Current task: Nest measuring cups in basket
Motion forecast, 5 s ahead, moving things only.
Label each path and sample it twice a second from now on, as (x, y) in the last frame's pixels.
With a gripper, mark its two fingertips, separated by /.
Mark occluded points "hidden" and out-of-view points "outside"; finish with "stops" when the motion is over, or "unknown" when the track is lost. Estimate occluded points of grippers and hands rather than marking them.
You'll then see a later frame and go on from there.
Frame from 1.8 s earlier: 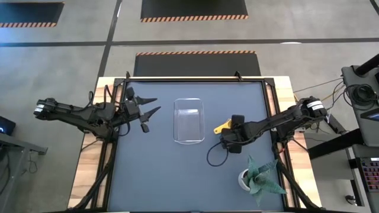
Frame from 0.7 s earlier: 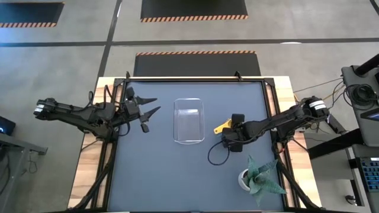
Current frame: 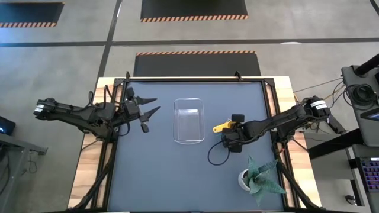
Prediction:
stack of nested measuring cups, yellow on top: (227, 126) (227, 125) (229, 121) (225, 114) (212, 109) (196, 112) (188, 116) (188, 121) stops
robot's right gripper: (226, 136)/(226, 134) (226, 134)/(227, 132) (230, 132)/(230, 129) (229, 125)/(229, 122) (217, 115)/(217, 112) (201, 116)/(200, 113) (194, 118)/(193, 116) (193, 120)/(191, 118) (190, 121)/(188, 119) stops

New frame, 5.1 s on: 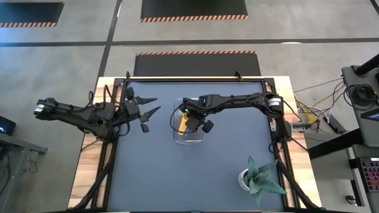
robot's left gripper: (158, 99)/(160, 106) (158, 99)/(160, 106) (158, 99)/(160, 106) (158, 99)/(160, 106) (158, 99)/(160, 105) (158, 99)/(160, 106) (158, 99)/(160, 106) (159, 101)/(161, 107) (174, 116)/(174, 117) (180, 123)/(180, 123) (183, 123)/(183, 123)
robot's right gripper: (189, 122)/(187, 120) (189, 122)/(186, 119) (191, 120)/(188, 116) (179, 118)/(179, 118) (176, 122)/(176, 122) (176, 124)/(176, 124) (179, 124)/(179, 124) (186, 119)/(186, 119) (201, 115)/(201, 115) (198, 114)/(198, 114) (199, 118)/(199, 118)

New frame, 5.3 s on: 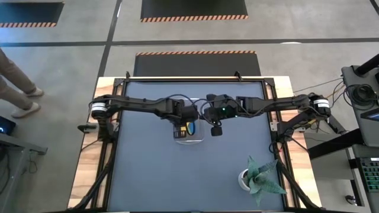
robot's right gripper: (199, 117)/(199, 117) (199, 117)/(198, 117) (199, 117)/(199, 117) (199, 118)/(199, 118) (199, 118)/(199, 118) (199, 118)/(199, 118) (199, 118)/(199, 118) (198, 119)/(198, 119) (193, 122)/(193, 122) stops

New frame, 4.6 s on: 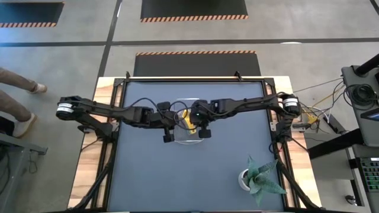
robot's left gripper: (179, 123)/(179, 123) (179, 123)/(179, 123) (179, 123)/(179, 123) (178, 123)/(178, 123) (178, 123)/(178, 123) (183, 124)/(183, 124) (184, 127)/(184, 127) stops

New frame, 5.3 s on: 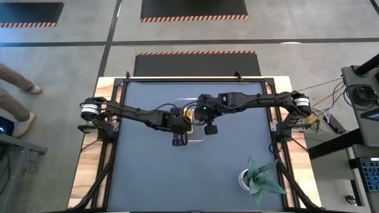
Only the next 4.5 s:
robot's left gripper: (185, 128)/(185, 128) (183, 128)/(183, 128) (176, 126)/(176, 126) (158, 119)/(158, 119) (151, 119)/(151, 119) (149, 121)/(149, 121) stops
robot's right gripper: (197, 118)/(197, 118) (198, 120)/(198, 120) (202, 118)/(202, 118) (223, 115)/(223, 115) (236, 115)/(236, 115) (245, 116)/(245, 116) (243, 120)/(243, 120) (241, 122)/(241, 122) stops

